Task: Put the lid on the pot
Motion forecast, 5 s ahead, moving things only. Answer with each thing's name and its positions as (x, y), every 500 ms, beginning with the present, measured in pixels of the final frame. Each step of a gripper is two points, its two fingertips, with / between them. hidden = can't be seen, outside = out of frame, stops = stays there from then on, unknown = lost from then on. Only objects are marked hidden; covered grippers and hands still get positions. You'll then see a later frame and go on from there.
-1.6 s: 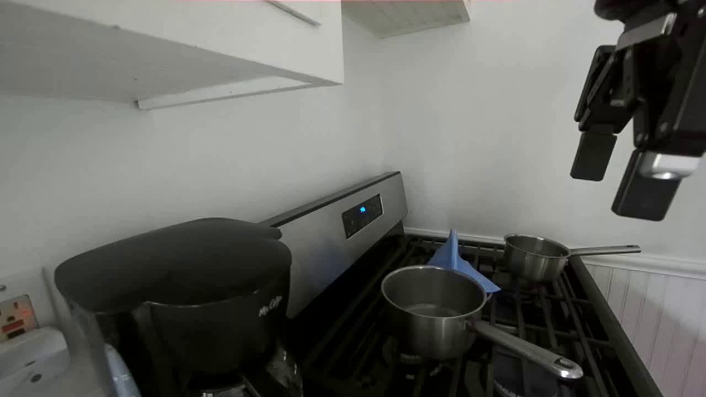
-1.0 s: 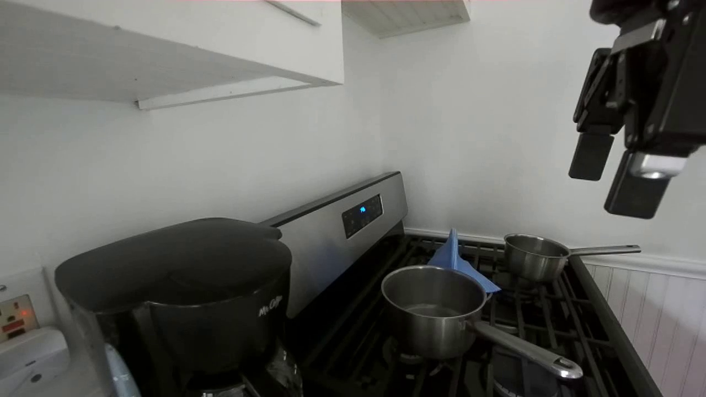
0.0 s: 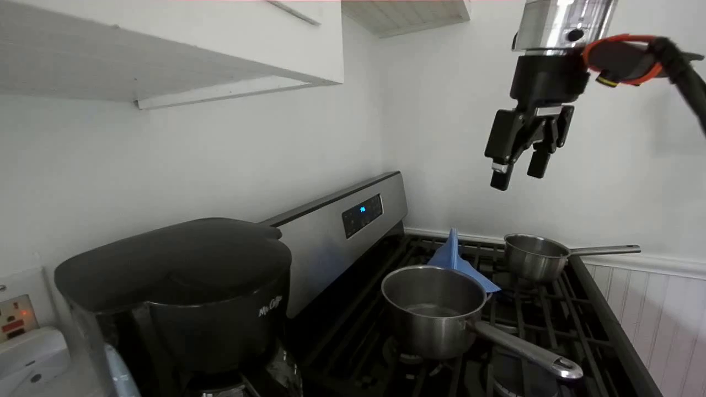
gripper: (534, 175)/(501, 187) (514, 189)/(473, 198) (516, 194)/(474, 203) (496, 221)/(456, 229) (474, 242)/(438, 248) (473, 246)/(437, 252) (474, 252)/(438, 257) (466, 265)/(431, 269) (463, 275)/(430, 278) (455, 280)/(437, 282) (451, 278)/(446, 279)

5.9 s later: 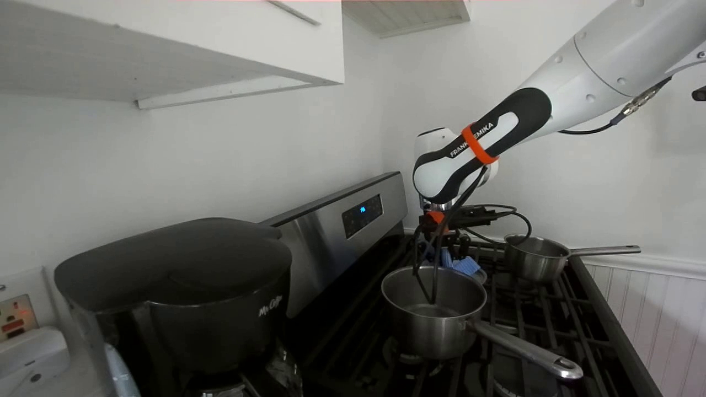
steel pot lid: (449, 275) (444, 262) (440, 249) (436, 239) (437, 243) (437, 247) (437, 254) (435, 267) (440, 278) (441, 284) (438, 287)
blue striped cloth: (447, 261) (442, 245) (437, 229) (433, 217) (433, 219) (432, 221) (430, 226) (427, 235) (433, 245) (434, 249) (433, 251)
gripper: (449, 272)/(444, 273) (448, 267)/(444, 268) (441, 243)/(437, 243) (439, 231)/(434, 231) (442, 228)/(438, 229) (442, 231)/(438, 232) (438, 245)/(433, 246) (436, 255)/(431, 256) (444, 265)/(438, 266) (444, 274)/(439, 275) (439, 274)/(434, 274)

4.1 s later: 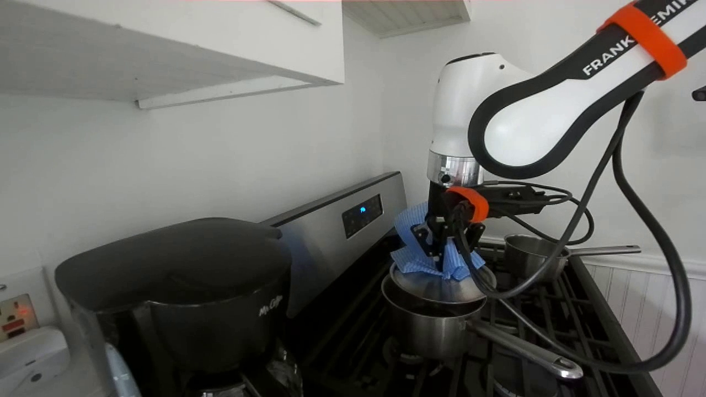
steel pot lid: (442, 281) (440, 285) (438, 288) (436, 291) stops
blue striped cloth: (435, 247) (433, 249) (432, 252) (431, 254) (431, 256) (430, 258) (430, 258) (428, 258) (429, 260) (432, 263) (434, 264)
gripper: (444, 268)/(439, 269) (444, 275)/(438, 276) (439, 274)/(433, 274) (438, 277)/(433, 277) (438, 280)/(432, 280) (437, 280)/(431, 281) (434, 281)/(428, 281) (433, 281)/(427, 281) (437, 282)/(426, 283) (449, 278)/(416, 281) (456, 274)/(414, 278)

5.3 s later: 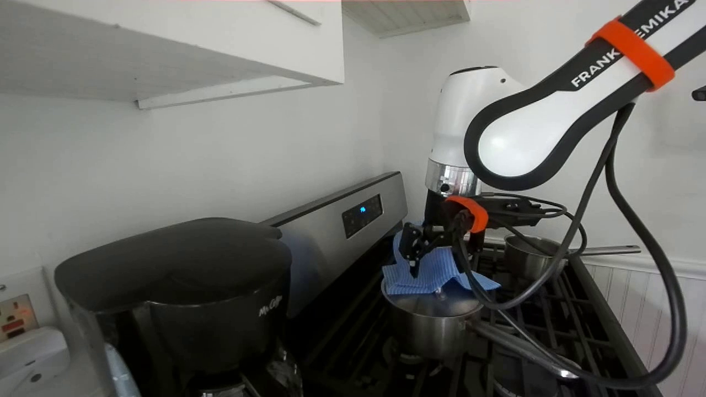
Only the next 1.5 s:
gripper: (457, 270)/(415, 275) (452, 258)/(410, 261) (457, 234)/(414, 236) (462, 195)/(418, 194)

